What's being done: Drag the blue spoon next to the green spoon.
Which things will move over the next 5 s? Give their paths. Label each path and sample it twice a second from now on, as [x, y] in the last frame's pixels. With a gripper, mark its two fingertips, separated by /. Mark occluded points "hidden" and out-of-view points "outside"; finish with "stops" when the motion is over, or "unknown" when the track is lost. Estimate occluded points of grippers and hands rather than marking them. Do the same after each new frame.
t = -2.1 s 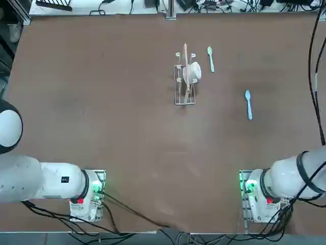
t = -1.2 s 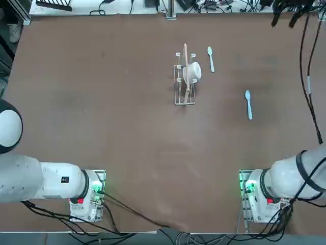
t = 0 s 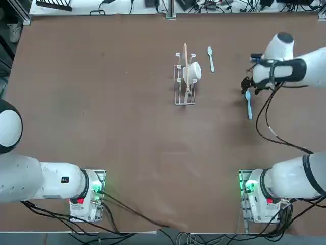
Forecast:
blue spoon: [249, 105] [249, 105] [249, 105] [249, 105] [249, 105] [249, 105] [249, 104] [249, 102] [249, 90] [252, 69] [244, 47]
right gripper: [243, 94]/[256, 94] [241, 104]/[254, 105] [245, 105]/[253, 106] [245, 106]/[252, 106] [245, 105]/[252, 105] [245, 104]/[251, 104] [246, 103]/[251, 103] [246, 100]/[250, 100] [246, 88]/[251, 88] [248, 67]/[253, 66] [240, 46]/[245, 45]

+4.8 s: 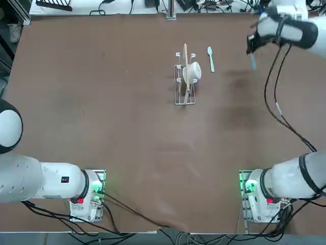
blue spoon: [252, 55] [236, 39] [227, 49] [225, 52] [223, 53] [221, 55] stops
right gripper: [248, 53]/[253, 53] [233, 38]/[237, 38] [224, 49]/[228, 48] [222, 51]/[227, 51] [221, 53]/[225, 52] [218, 54]/[222, 53] [217, 55]/[222, 55] [216, 55]/[224, 55] [220, 40]/[230, 42] [243, 21]/[257, 21] outside

